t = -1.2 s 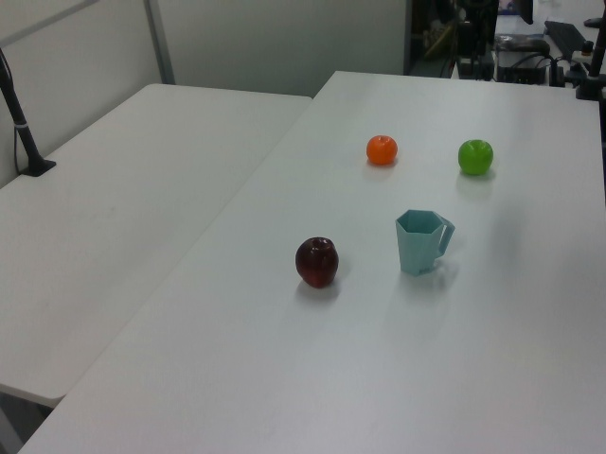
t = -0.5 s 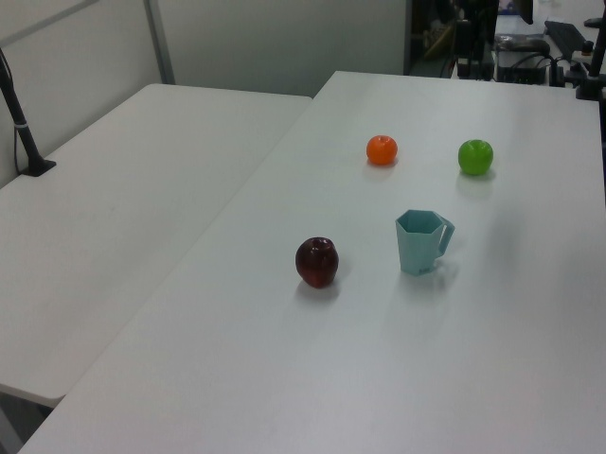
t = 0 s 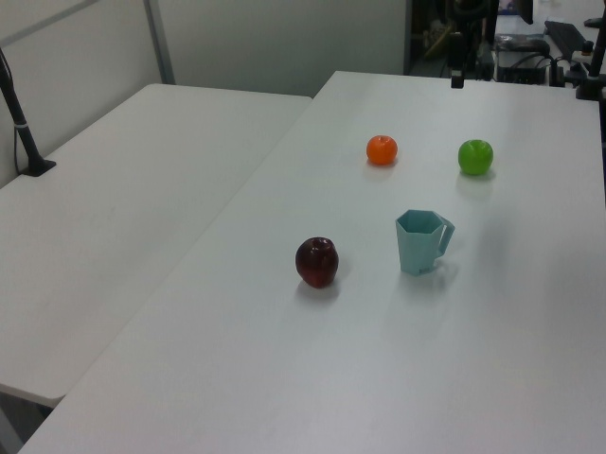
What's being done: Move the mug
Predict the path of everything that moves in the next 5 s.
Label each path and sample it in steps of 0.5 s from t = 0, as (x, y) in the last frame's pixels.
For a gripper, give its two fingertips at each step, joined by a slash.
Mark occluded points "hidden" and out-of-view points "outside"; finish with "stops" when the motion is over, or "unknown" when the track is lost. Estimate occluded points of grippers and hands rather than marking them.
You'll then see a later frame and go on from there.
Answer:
light blue hexagonal mug: (421, 242) (421, 242) (421, 242) (421, 242) (421, 242) (421, 242) (421, 242) (421, 242) (420, 242) (416, 238) (412, 219)
gripper: (468, 72)/(457, 88) (461, 83)/(455, 100) (463, 107)/(471, 122) (445, 137)/(461, 156) (453, 175)/(474, 194) (446, 211)/(460, 224) (447, 216)/(460, 228) (448, 219)/(460, 230) (448, 225)/(458, 234) (448, 227)/(454, 232) (441, 211)/(446, 217)

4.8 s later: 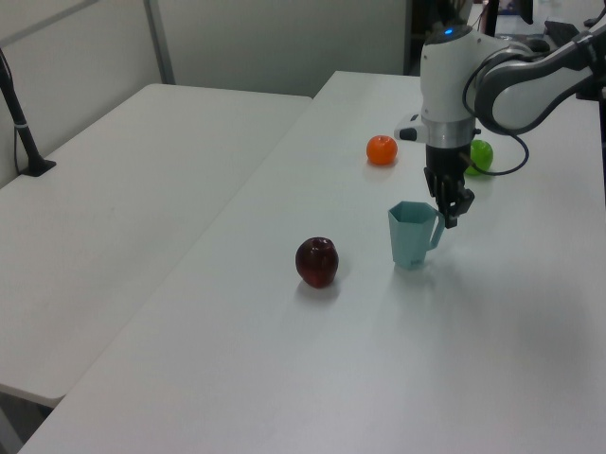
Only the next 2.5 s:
light blue hexagonal mug: (414, 234) (410, 194) (425, 175) (442, 183) (446, 186) (446, 186)
gripper: (445, 221)/(450, 226) (443, 191)/(445, 197) (460, 164)/(461, 170) (478, 181)/(478, 186) (481, 178)/(481, 191) (471, 137)/(467, 160)

